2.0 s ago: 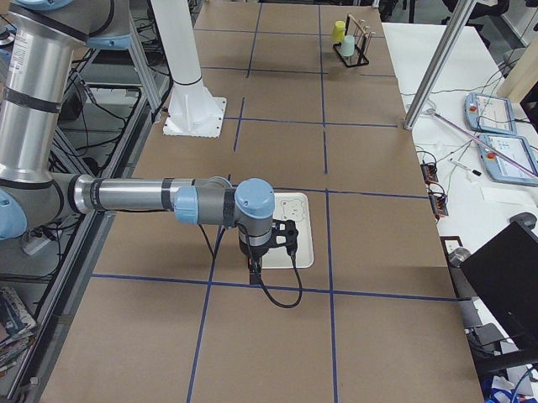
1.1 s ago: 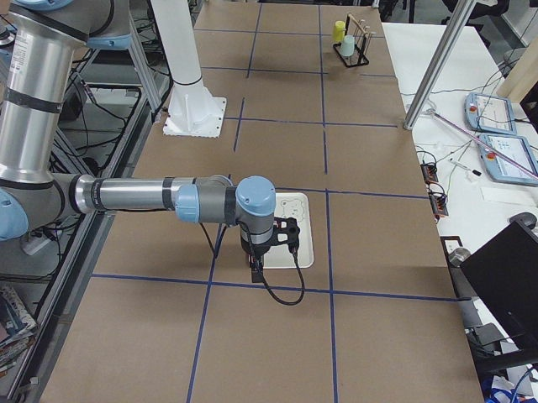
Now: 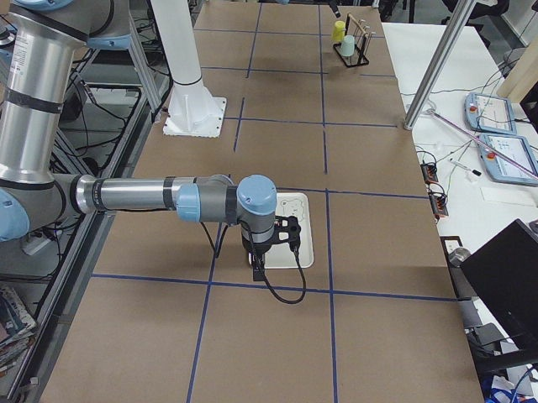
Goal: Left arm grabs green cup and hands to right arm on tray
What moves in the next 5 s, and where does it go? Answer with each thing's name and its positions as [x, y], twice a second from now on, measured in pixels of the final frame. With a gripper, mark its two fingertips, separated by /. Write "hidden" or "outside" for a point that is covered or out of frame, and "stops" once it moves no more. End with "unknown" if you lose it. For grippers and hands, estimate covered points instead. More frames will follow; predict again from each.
robot's left gripper: [334, 12]/[337, 19] [340, 25]/[344, 34] [343, 32]/[348, 43] [344, 36]/[349, 47] [346, 40]/[350, 50] [346, 41]/[350, 52] [348, 38]/[353, 48] [350, 36]/[354, 47] [348, 39]/[353, 49] [350, 40]/[354, 49] [353, 37]/[356, 43]

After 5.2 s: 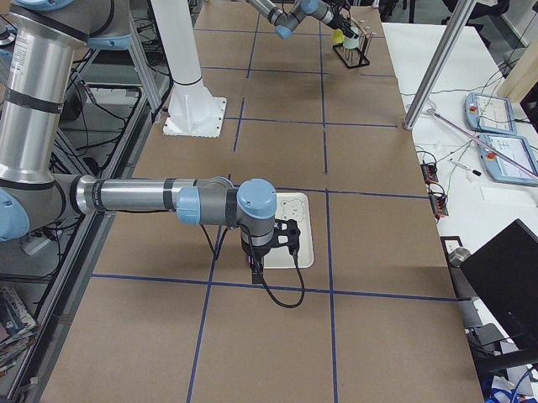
pale green cup: [351, 38] [350, 34] [349, 29] [341, 48] [326, 53] [310, 56] [301, 57] [294, 57] [286, 57] [288, 59] [289, 61]
robot's left gripper: [354, 33]/[356, 40] [351, 21]/[354, 27] [350, 24]/[353, 27] [342, 47]/[346, 46] [333, 59]/[338, 52] [315, 61]/[319, 51] [299, 58]/[302, 44] [290, 59]/[293, 46] [290, 65]/[293, 52] [294, 68]/[296, 55] [293, 69]/[296, 56]
robot's right gripper: [256, 250]/[257, 278] [259, 247]/[260, 276] [278, 224]/[282, 252] [301, 182]/[302, 208] [310, 135]/[310, 159] [293, 97]/[294, 122] [279, 68]/[280, 92] [265, 60]/[266, 83] [268, 59]/[266, 80] [279, 53]/[274, 74] [282, 49]/[278, 70]

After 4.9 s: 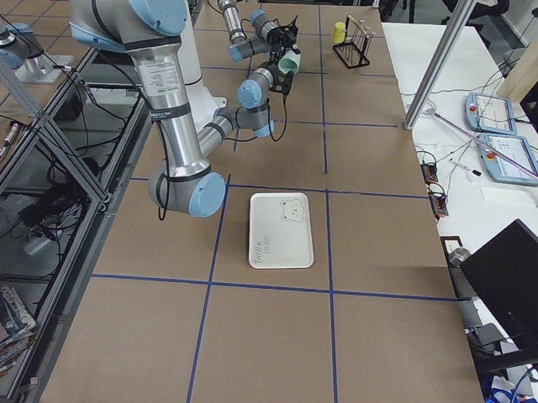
robot's right gripper: [281, 50]/[277, 71] [286, 48]/[282, 69] [287, 46]/[283, 67] [288, 45]/[283, 66] [288, 44]/[283, 65] [288, 44]/[283, 65] [287, 44]/[284, 63] [287, 46]/[285, 59] stops

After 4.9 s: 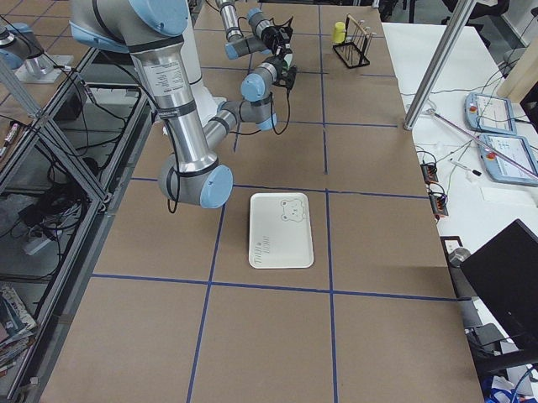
pale green cup: [284, 59] [284, 59] [284, 59] [283, 62] [282, 66] [288, 91] [293, 116] [296, 147] [293, 186] [291, 212] [288, 218]
robot's left gripper: [285, 69]/[288, 56] [284, 70]/[288, 56] [281, 71]/[286, 53] [287, 66]/[292, 47] [307, 57]/[311, 39] [325, 52]/[330, 44] [327, 24]/[327, 28] outside/[316, 4] outside stops
robot's right gripper: [285, 52]/[284, 57] [285, 54]/[284, 55] [284, 54]/[284, 55] [283, 53]/[282, 53] [283, 59]/[282, 60] [301, 80]/[301, 80] [300, 104]/[300, 105] [293, 141]/[293, 142] [288, 185]/[288, 185] [288, 205]/[288, 205] [285, 215]/[285, 215]

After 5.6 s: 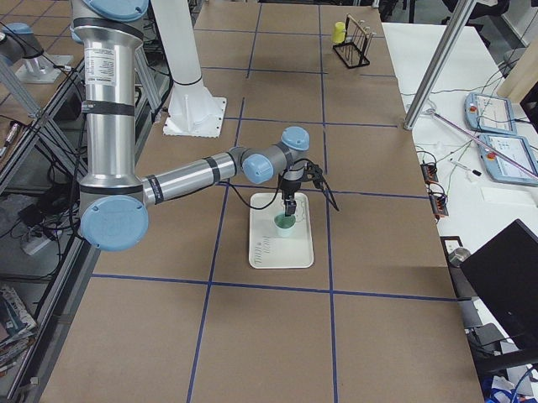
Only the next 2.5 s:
robot's left gripper: outside outside outside outside outside/[285, 0] outside/[284, 0]
robot's right gripper: [284, 201]/[287, 215] [284, 207]/[290, 229] [262, 237]/[265, 264] [253, 245]/[252, 274] stops

